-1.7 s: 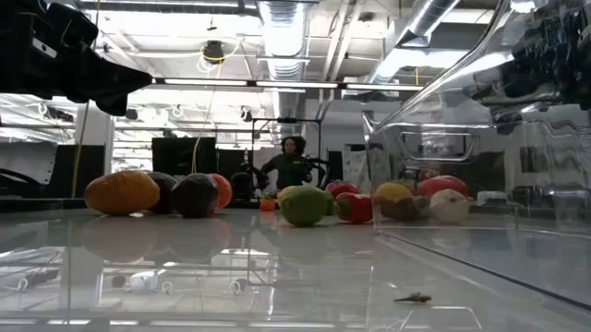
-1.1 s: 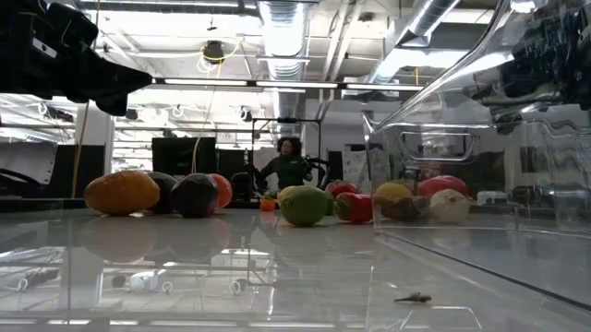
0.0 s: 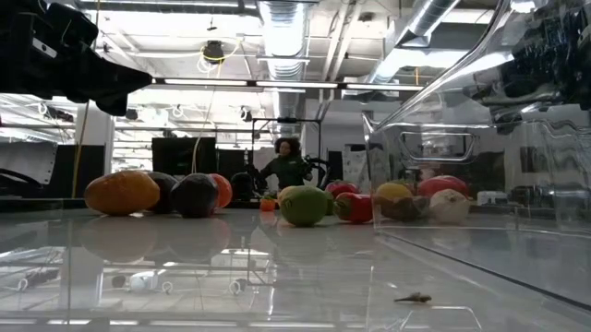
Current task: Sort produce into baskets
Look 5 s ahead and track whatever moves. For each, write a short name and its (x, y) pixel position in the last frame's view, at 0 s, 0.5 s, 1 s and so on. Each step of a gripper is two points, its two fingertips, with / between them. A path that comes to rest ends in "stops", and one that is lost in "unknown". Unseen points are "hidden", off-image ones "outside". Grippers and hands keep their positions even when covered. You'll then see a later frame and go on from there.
yellow lemon: (393, 197) (393, 197) (393, 197) (393, 197) (393, 197) (393, 197) (393, 197) (393, 197) (395, 197) (400, 175) (422, 77)
robot's left gripper: (150, 83)/(150, 83) (154, 84)/(154, 84) (158, 86)/(158, 86) (158, 86)/(158, 86) (159, 87)/(159, 87) (163, 52)/(163, 52) (188, 65)/(189, 60) (200, 46)/(203, 32) (197, 39)/(197, 24) stops
robot's right gripper: (473, 81)/(462, 97) (473, 81)/(462, 97) (472, 82)/(461, 95) (470, 55)/(459, 73) (465, 53)/(457, 72) (447, 86)/(445, 98) (405, 118)/(411, 124) (384, 172)/(395, 173) (383, 200)/(394, 196) (388, 169)/(397, 170) (424, 53)/(417, 82)

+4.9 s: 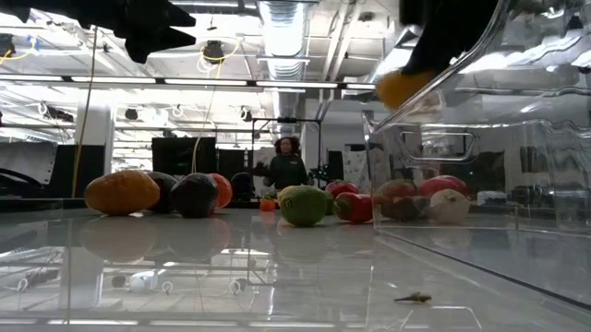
yellow lemon: (406, 91) (499, 139) (566, 189) (584, 189) stops
long red pepper: (361, 207) (361, 207) (361, 207) (360, 207) (359, 207) (358, 207) (356, 191) (402, 117) (525, 87) hidden hidden
white garlic bulb: (449, 207) (449, 207) (449, 207) (449, 207) (449, 207) (449, 207) (460, 207) (465, 207) stops
robot's right gripper: (406, 71)/(405, 94) (439, 48)/(429, 94) (413, 130)/(418, 142) (378, 168)/(374, 174) (378, 193)/(367, 197) (385, 206)/(374, 206) (386, 207)/(382, 206) (418, 106)/(414, 110) outside outside (469, 104)/(478, 101)

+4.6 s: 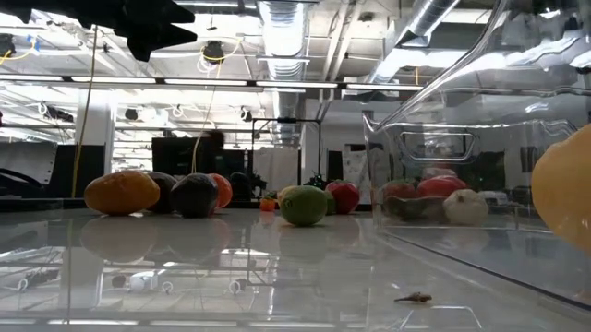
red bell pepper: (442, 192) (442, 192) (442, 192) (442, 192) (447, 184) (484, 135) (559, 42) hidden hidden hidden hidden
robot's left gripper: (198, 37)/(196, 22) (197, 38)/(196, 22) (197, 39)/(196, 24) (195, 49)/(193, 36) (191, 60)/(189, 45) (191, 59)/(190, 44) (193, 55)/(192, 40) (195, 47)/(194, 32) (199, 31)/(198, 18) (199, 29)/(199, 14) (198, 37)/(197, 23)
robot's right gripper: outside (452, 109)/(462, 106) (429, 158)/(443, 149) (432, 186)/(447, 178) (436, 189)/(448, 182) (453, 107)/(460, 120) outside/(550, 58) outside outside (478, 70)/(497, 89) (393, 154)/(415, 147)

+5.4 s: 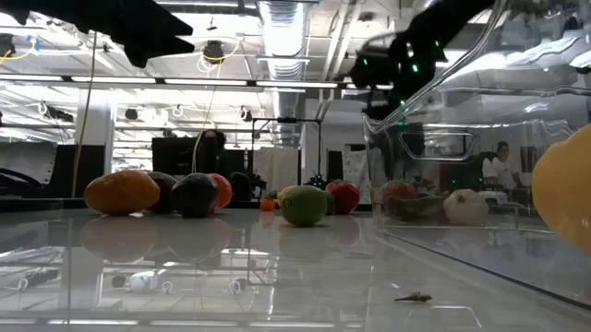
red tomato with green stem: (398, 196) (400, 196) (401, 196) (410, 171) (450, 77) (505, 127) (522, 188) (508, 192) stops
red apple: (342, 197) (342, 197) (342, 197) (342, 197) (342, 197) (342, 197) (342, 197) (342, 197) (343, 197) (353, 179) (390, 114)
robot's right gripper: (388, 179)/(409, 169) (387, 195)/(410, 187) (390, 200)/(411, 194) (394, 169)/(410, 170) (490, 54)/(458, 94) (497, 58)/(473, 118) (359, 116)/(374, 126) (324, 170)/(345, 167) (332, 193)/(355, 186) (337, 183)/(354, 178) (397, 73)/(394, 94)

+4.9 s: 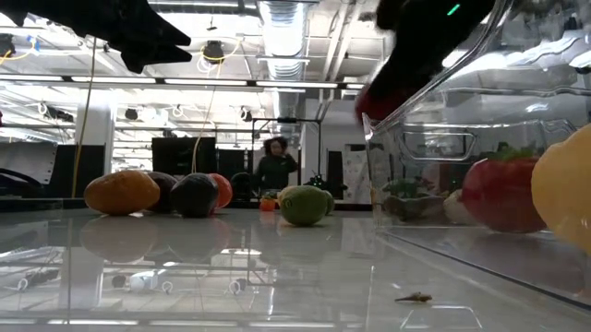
yellow lemon: (586, 189) (587, 189) (588, 189) (589, 189) (557, 71) (531, 125) (580, 196) (581, 196) (585, 196) (578, 196) (579, 196)
red tomato with green stem: (510, 192) (510, 192) (510, 192) (510, 192) (493, 151) (468, 175) (494, 192) (494, 192) (489, 193) stops
red apple: (380, 107) (426, 144) (472, 181) (489, 190) (510, 178) (485, 183) (415, 189) stops
green lime: (321, 203) (321, 203) (321, 203) (321, 203) (321, 203) (321, 203) (321, 203) (321, 203) (322, 203) (335, 184) (392, 87)
clear plastic bin: (503, 161) (503, 161) (503, 161) (503, 161) (488, 127) (488, 132) (496, 163) stops
small dried stem: (415, 298) (415, 298) (415, 298) (415, 298) (415, 298) (390, 299) (353, 301) stops
robot's right gripper: (373, 95)/(376, 109) (459, 47)/(440, 92) (418, 118)/(418, 135) (441, 190)/(426, 191) (438, 212)/(422, 209) (416, 182)/(407, 177) (387, 144)/(383, 142) (309, 163)/(320, 158) (313, 202)/(328, 193) (323, 194)/(331, 189) (386, 57)/(385, 75)

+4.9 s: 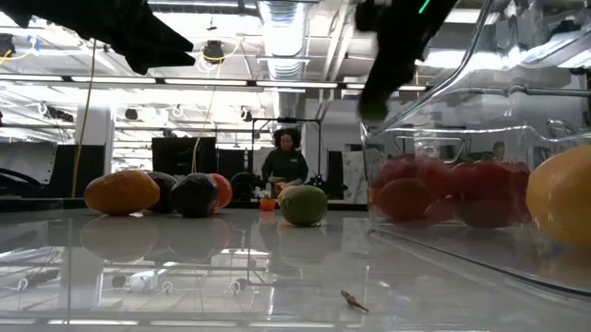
green lime: (373, 110) (475, 59) (571, 212) hidden hidden hidden hidden hidden hidden hidden hidden
green lime: (304, 206) (304, 206) (304, 206) (304, 206) (304, 206) (305, 204) (307, 199) (309, 173) (313, 91) (344, 18) (420, 32)
robot's left gripper: (195, 62)/(193, 51) (196, 59)/(194, 46) (215, 71)/(212, 56) (264, 104)/(259, 92) (297, 168)/(306, 161) (306, 188)/(320, 185) (302, 212)/(312, 212) (310, 189)/(317, 187) (320, 83)/(325, 69) (342, 17)/outside (428, 45)/(442, 19)
robot's right gripper: (366, 96)/(368, 105) (451, 4)/(434, 48) (412, 41)/(412, 75) (389, 57)/(392, 72) (379, 34)/(381, 49) (380, 34)/(381, 50) (380, 35)/(382, 50) (383, 41)/(385, 56) (384, 40)/(387, 55) (408, 22)/(413, 38) (416, 14)/(419, 32)

